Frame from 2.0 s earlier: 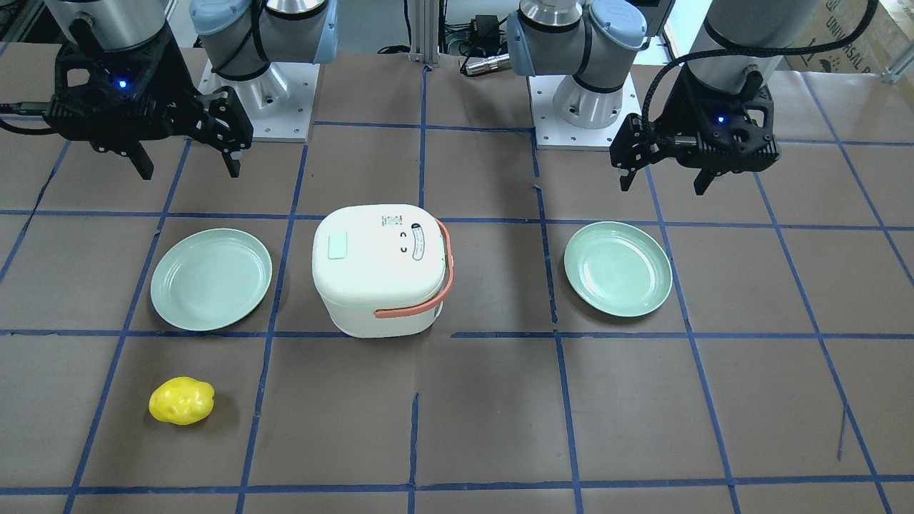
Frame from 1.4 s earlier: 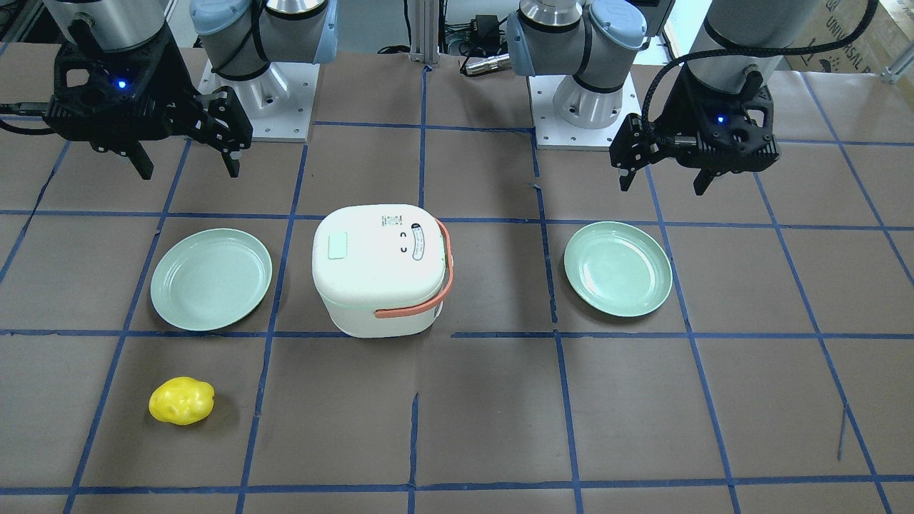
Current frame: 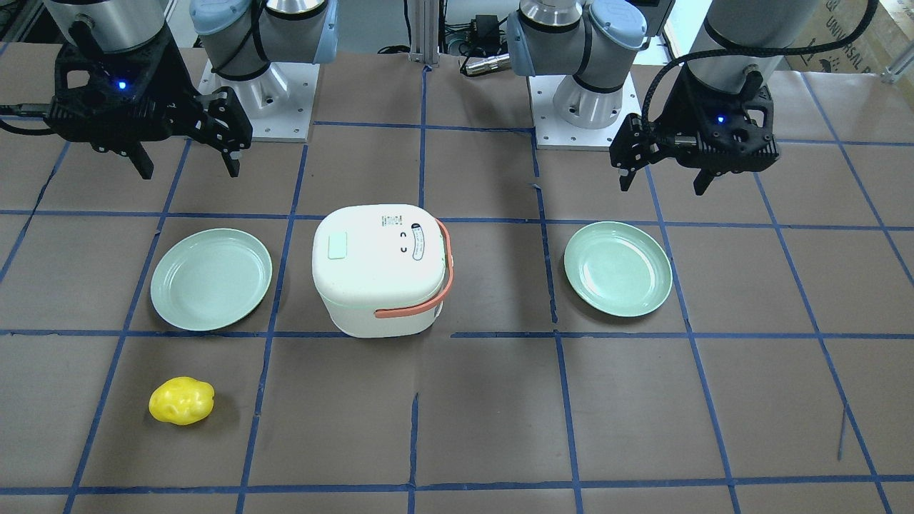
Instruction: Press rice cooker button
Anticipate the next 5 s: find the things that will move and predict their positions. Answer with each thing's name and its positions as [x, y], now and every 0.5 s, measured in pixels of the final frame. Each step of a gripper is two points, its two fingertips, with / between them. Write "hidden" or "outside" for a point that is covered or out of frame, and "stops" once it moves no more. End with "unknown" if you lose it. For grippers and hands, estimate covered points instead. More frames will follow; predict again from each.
robot's right gripper: [233, 174]/[153, 174] [234, 174]/[155, 174] [233, 172]/[180, 173] [245, 177]/[245, 177] [290, 206]/[290, 206] [312, 233]/[312, 233] [327, 242]/[327, 242] [329, 244]/[329, 244] [331, 247]/[331, 247] stops

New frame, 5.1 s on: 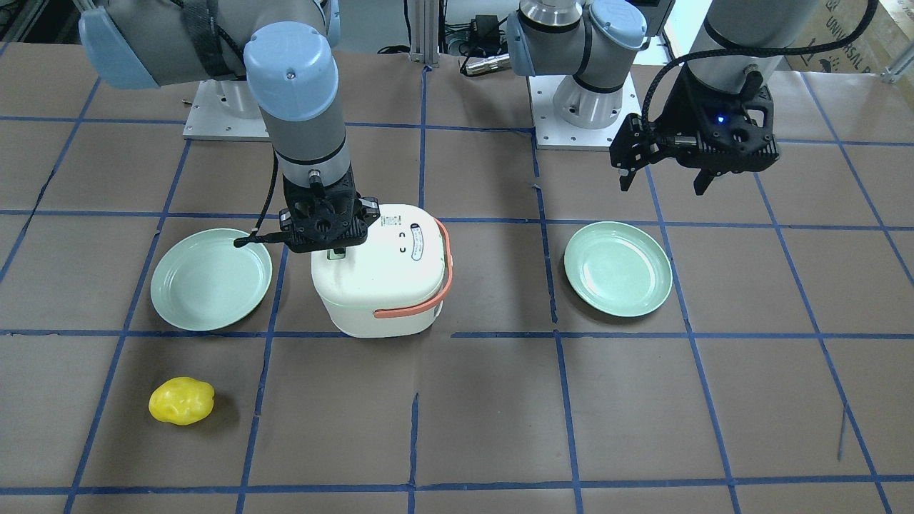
white rice cooker lid: [378, 253] [378, 249] [384, 243] [408, 228] [433, 213] stops
robot's right gripper: [337, 250]/[337, 250] [336, 249]/[336, 249] [327, 233]/[327, 233] [304, 225]/[303, 225] [268, 217]/[249, 218] [246, 202]/[172, 203] [233, 196]/[155, 196] [222, 198]/[144, 195] stops

